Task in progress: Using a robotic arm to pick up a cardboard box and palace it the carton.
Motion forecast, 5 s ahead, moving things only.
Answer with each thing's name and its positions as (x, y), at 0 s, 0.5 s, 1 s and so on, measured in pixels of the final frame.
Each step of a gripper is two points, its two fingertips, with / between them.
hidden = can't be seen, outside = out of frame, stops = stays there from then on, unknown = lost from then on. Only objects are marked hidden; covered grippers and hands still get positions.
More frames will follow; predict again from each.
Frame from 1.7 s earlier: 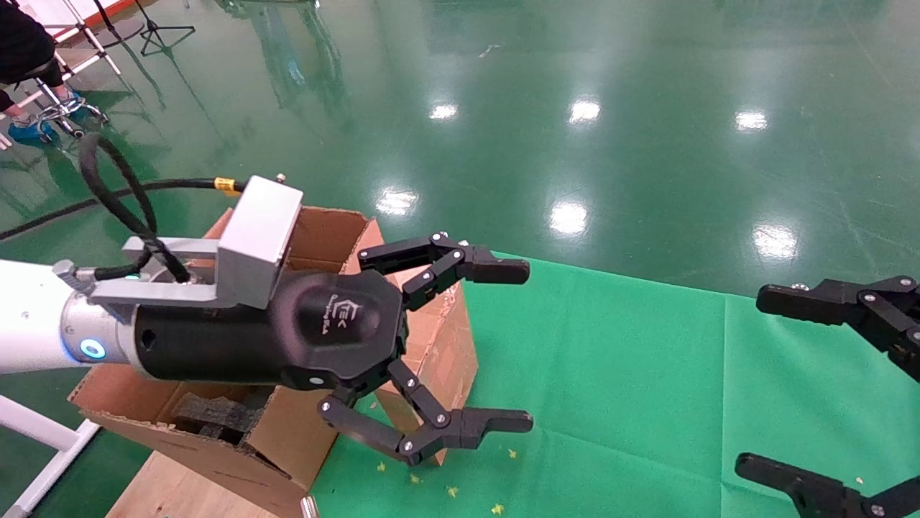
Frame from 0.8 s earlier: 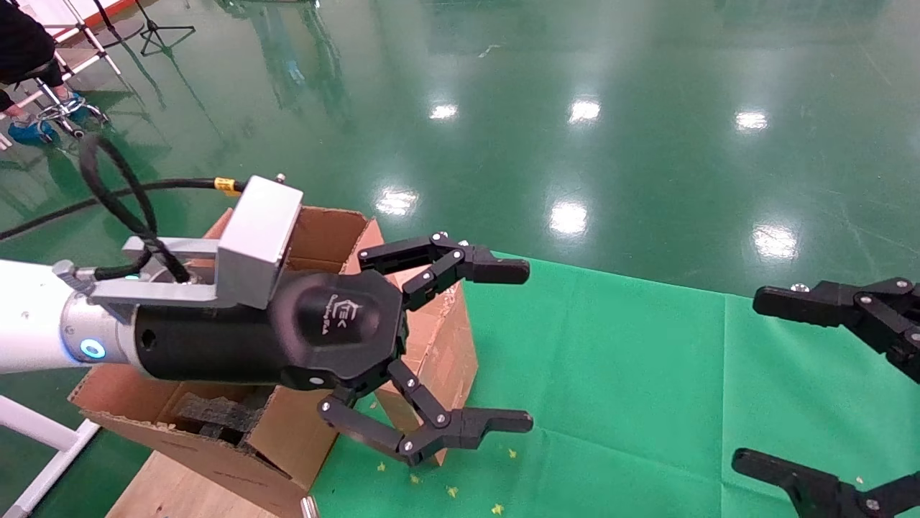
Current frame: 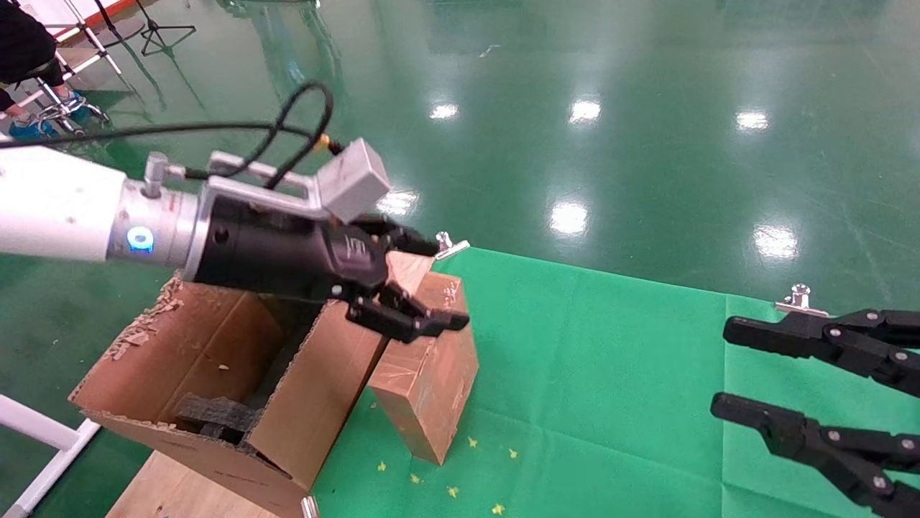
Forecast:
small taped cardboard box: (425, 366) (425, 366) (425, 366) (425, 366) (425, 366) (427, 365) (435, 324) (347, 185) (227, 178) (184, 263) (192, 311)
robot's left gripper: (469, 333)/(453, 268) (457, 320)/(435, 265) (440, 336)/(408, 294) (440, 366)/(408, 324) (439, 367)/(408, 327) (438, 364)/(414, 334) (437, 319)/(424, 307) (343, 130)/(336, 128) (211, 164)/(204, 161) (175, 252)/(169, 251) (178, 297)/(172, 295)
robot's right gripper: (864, 463)/(871, 373) (854, 426)/(856, 399) (853, 416)/(854, 408) (853, 416)/(854, 407) (854, 426)/(857, 398) (864, 461)/(871, 373) (888, 502)/(897, 353) outside/(908, 348) stops

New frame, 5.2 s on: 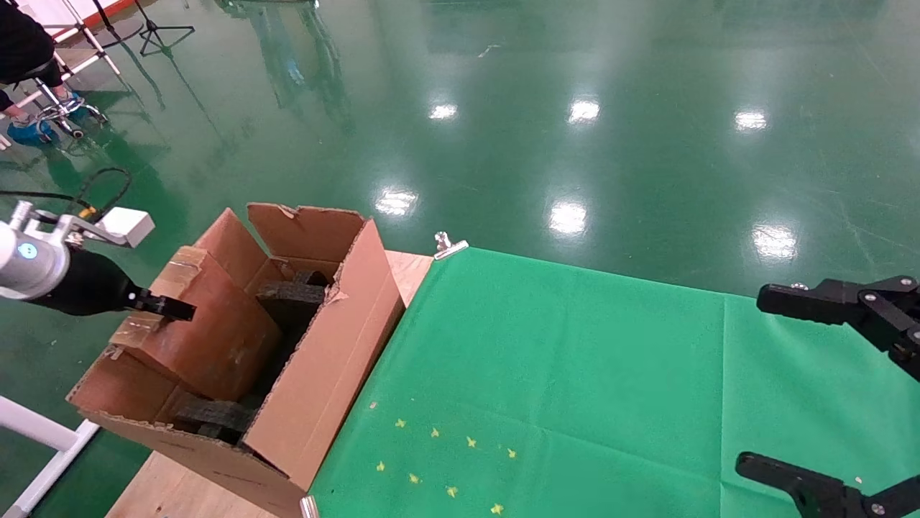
small taped cardboard box: (198, 325) (211, 345) (220, 355) (225, 355) (230, 360) (233, 363) (248, 373) (257, 378) stops
robot's left gripper: (186, 310)/(180, 308) (206, 339)/(201, 338) (219, 349)/(214, 348) (223, 344)/(218, 343) (227, 353)/(222, 352) (228, 349)/(218, 347) (236, 328)/(211, 323) (274, 250)/(237, 255) (317, 183)/(289, 211) (350, 176)/(324, 198) (404, 193)/(380, 190)

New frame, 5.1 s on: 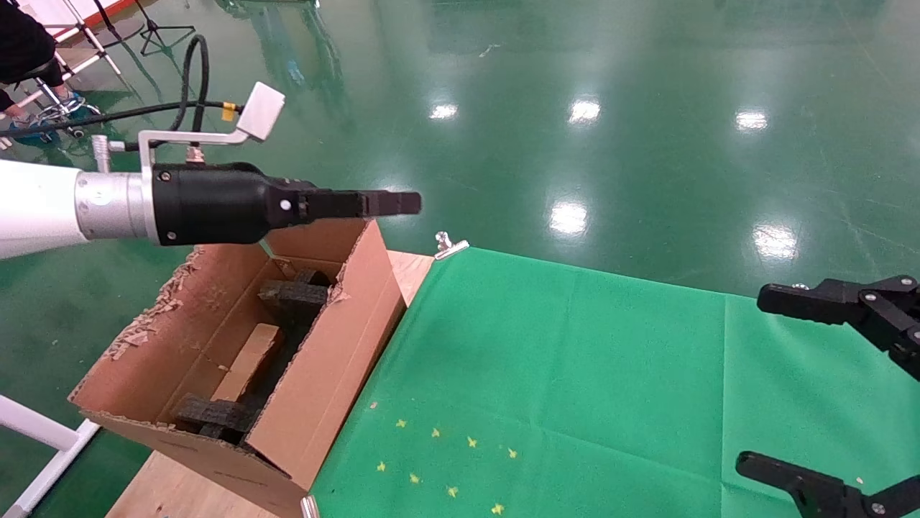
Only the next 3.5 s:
robot's left gripper: (415, 200)/(391, 190) (467, 252)/(449, 206) (513, 363)/(508, 259) (528, 431)/(530, 295) (524, 415)/(525, 287) stops

